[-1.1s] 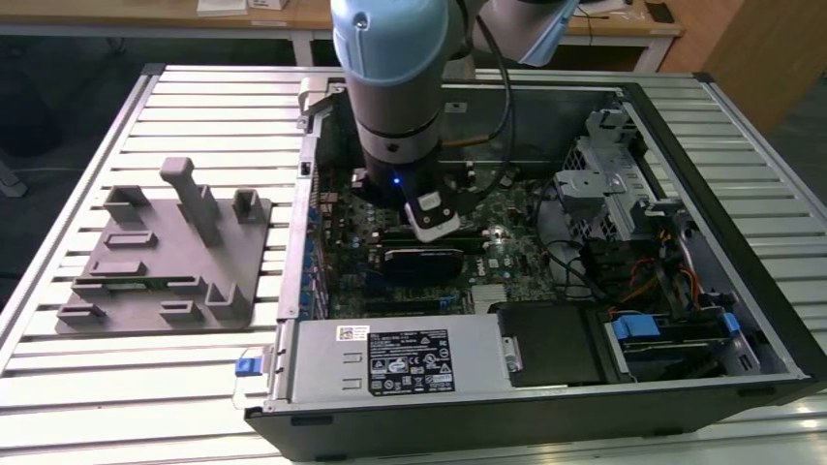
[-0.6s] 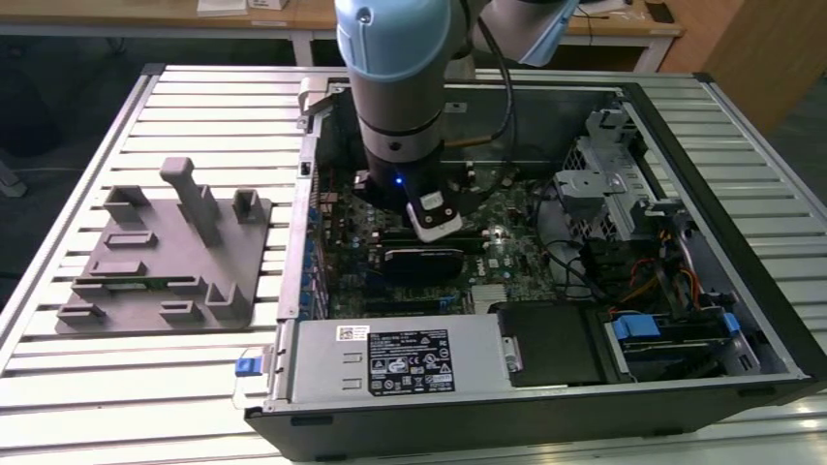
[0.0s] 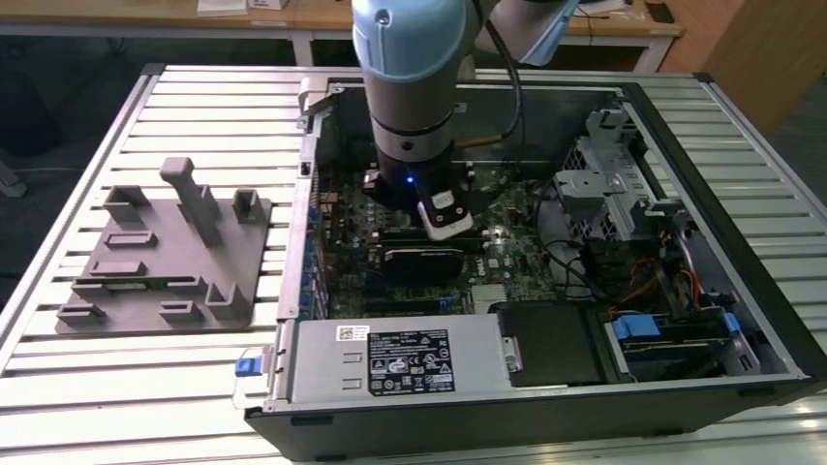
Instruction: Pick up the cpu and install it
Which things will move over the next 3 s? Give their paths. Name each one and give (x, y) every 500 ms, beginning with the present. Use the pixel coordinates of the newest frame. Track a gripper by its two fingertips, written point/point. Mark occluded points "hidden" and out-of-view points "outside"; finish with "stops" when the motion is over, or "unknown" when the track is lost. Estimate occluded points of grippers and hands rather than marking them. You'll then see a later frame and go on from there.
gripper: (418, 226)/(417, 226) (424, 223)/(424, 223) (428, 218)/(428, 218) (432, 216)/(431, 216) (435, 213)/(434, 213) (435, 210)/(435, 210) (436, 206)/(435, 206)

